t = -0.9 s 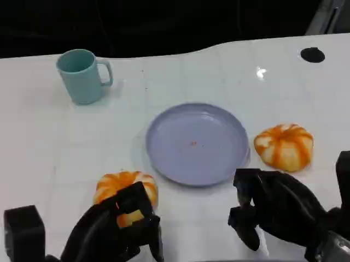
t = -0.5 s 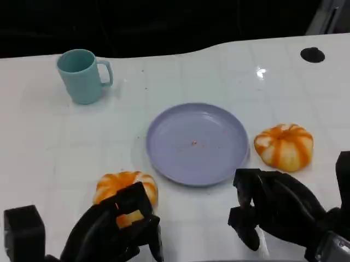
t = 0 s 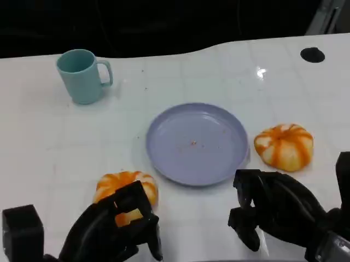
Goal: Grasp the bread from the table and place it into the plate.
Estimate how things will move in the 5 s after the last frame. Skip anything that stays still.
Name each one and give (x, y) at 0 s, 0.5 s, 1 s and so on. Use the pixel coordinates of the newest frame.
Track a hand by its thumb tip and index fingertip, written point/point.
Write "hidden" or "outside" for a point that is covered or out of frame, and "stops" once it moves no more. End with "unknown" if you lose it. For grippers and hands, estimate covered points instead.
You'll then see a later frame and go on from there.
orange-striped bread bun: (126, 199) (126, 199) (126, 199) (126, 199) (126, 199) (125, 190) (118, 183) (110, 177) (137, 143) (165, 126) (181, 127)
left robot hand: (159, 258)/(150, 216) (154, 216)/(165, 187) (132, 233)/(145, 159) (126, 219)/(143, 154) (125, 212)/(137, 169) (129, 204)/(134, 175) (126, 199)/(126, 171) (124, 194)/(118, 167) (147, 158)/(143, 129) (172, 141)/(172, 112) (185, 142)/(188, 114)
right robot hand: (256, 249)/(245, 209) (256, 249)/(244, 209) (254, 249)/(243, 208) (253, 248)/(242, 207) (253, 246)/(243, 206) (253, 243)/(244, 202) (253, 243)/(244, 202) (254, 243)/(245, 202) (254, 244)/(245, 203) (253, 246)/(245, 205) (252, 250)/(243, 208)

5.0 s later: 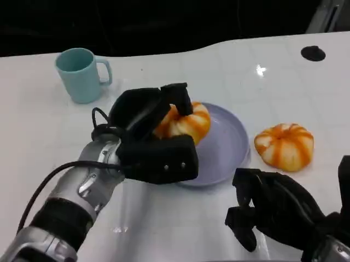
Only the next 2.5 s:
orange-striped bread bun: (181, 127) (182, 136) (183, 147) stops
left robot hand: (185, 142)/(188, 114) (182, 152)/(197, 108) (173, 162)/(195, 111) (172, 197)/(183, 150) (171, 233)/(172, 188) (170, 261)/(163, 219)

